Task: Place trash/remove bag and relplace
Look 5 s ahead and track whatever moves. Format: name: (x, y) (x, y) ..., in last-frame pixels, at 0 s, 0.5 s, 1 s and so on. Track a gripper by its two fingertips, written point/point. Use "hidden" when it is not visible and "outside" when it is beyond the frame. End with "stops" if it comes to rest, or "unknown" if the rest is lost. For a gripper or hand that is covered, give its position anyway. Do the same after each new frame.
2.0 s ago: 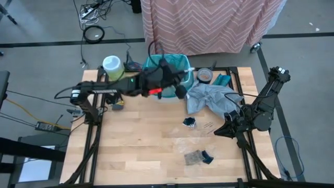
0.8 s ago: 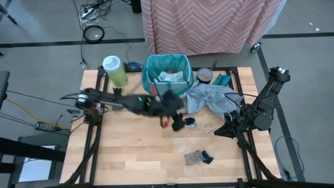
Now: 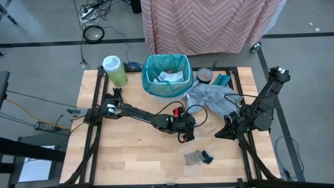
dark blue and white wrapper: hidden hidden (197, 124) (196, 112) (188, 99) (178, 86) (169, 74) stops
robot's left gripper: (190, 118)/(193, 124) (190, 116)/(192, 122) (193, 122)/(193, 123) (196, 110)/(196, 111) (171, 67)/(171, 67) (164, 59)/(166, 62) (179, 91)/(180, 95) (186, 117)/(188, 121) (184, 135)/(185, 139) (183, 137)/(183, 141) (182, 142)/(182, 145)

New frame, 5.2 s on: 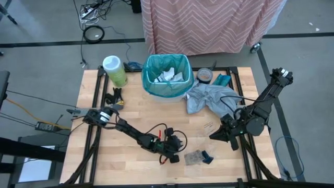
small clear plastic wrapper: (182, 145) (184, 146) (189, 135) (191, 92) (185, 70) hidden (176, 76) stops
robot's left gripper: (183, 142)/(183, 145) (183, 145)/(183, 146) (188, 134)/(188, 135) (194, 91)/(194, 91) (181, 65)/(181, 66) (184, 70)/(186, 74) (185, 107)/(187, 112) (195, 129)/(196, 134) (198, 136)/(198, 140) (194, 138)/(195, 142) (195, 139)/(195, 140)

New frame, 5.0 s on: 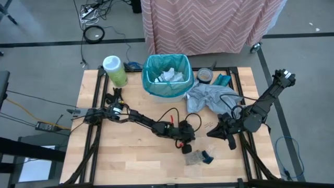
clear plastic bag: (185, 134) (186, 134) (183, 115) (178, 94) (177, 78) (177, 72) stops
robot's left gripper: (195, 139)/(195, 140) (193, 135)/(193, 136) (184, 124)/(184, 125) (180, 89)/(180, 89) (173, 70)/(173, 71) (175, 67)/(177, 71) (184, 108)/(185, 112) (195, 122)/(196, 126) (202, 124)/(203, 129) stops
robot's right gripper: (207, 136)/(207, 135) (207, 135)/(207, 134) (207, 135)/(207, 134) (206, 134)/(206, 133) (206, 134)/(206, 133) (206, 134)/(206, 133) (206, 134)/(206, 133) (207, 135)/(207, 134) (210, 131)/(210, 131) (216, 128)/(216, 128) (214, 132)/(214, 132)

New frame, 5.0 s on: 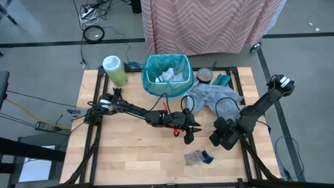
robot's left gripper: (201, 126)/(202, 130) (195, 119)/(196, 122) (177, 117)/(177, 119) (172, 117)/(173, 119) stops
robot's right gripper: (214, 132)/(214, 132) (211, 134)/(211, 134) (201, 136)/(201, 136) (193, 130)/(193, 130) (211, 123)/(211, 123) (214, 124)/(214, 124) (214, 125)/(214, 125) (210, 126)/(210, 126) (201, 126)/(201, 126) (210, 123)/(210, 123) (203, 129)/(203, 129)

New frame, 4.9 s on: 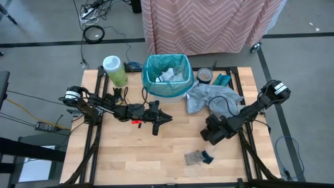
clear bag with printed text: hidden hidden hidden hidden (204, 136) hidden (201, 143) stops
robot's right gripper: (207, 127)/(207, 127) (197, 127)/(197, 127) (209, 131)/(209, 131) (212, 132)/(212, 132) (205, 137)/(205, 137) (196, 133)/(196, 133) (216, 142)/(216, 142) (219, 149)/(219, 149) (213, 145)/(213, 145) (200, 137)/(200, 137) (203, 140)/(203, 140)

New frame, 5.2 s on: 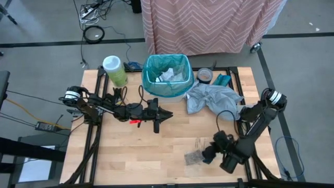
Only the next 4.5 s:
robot's left gripper: (173, 113)/(173, 115) (173, 113)/(173, 115) (173, 113)/(173, 115) (173, 116)/(173, 118) (173, 116)/(173, 118) (173, 116)/(173, 118) (173, 116)/(173, 118) (173, 116)/(173, 118) (173, 116)/(173, 118) (171, 121)/(170, 123)
robot's right gripper: (212, 144)/(212, 144) (231, 143)/(231, 143) (217, 152)/(217, 152) (215, 147)/(215, 147) (211, 143)/(211, 143) (203, 140)/(203, 140) (219, 148)/(219, 148) (220, 151)/(220, 151) (214, 147)/(214, 147) (201, 146)/(202, 146)

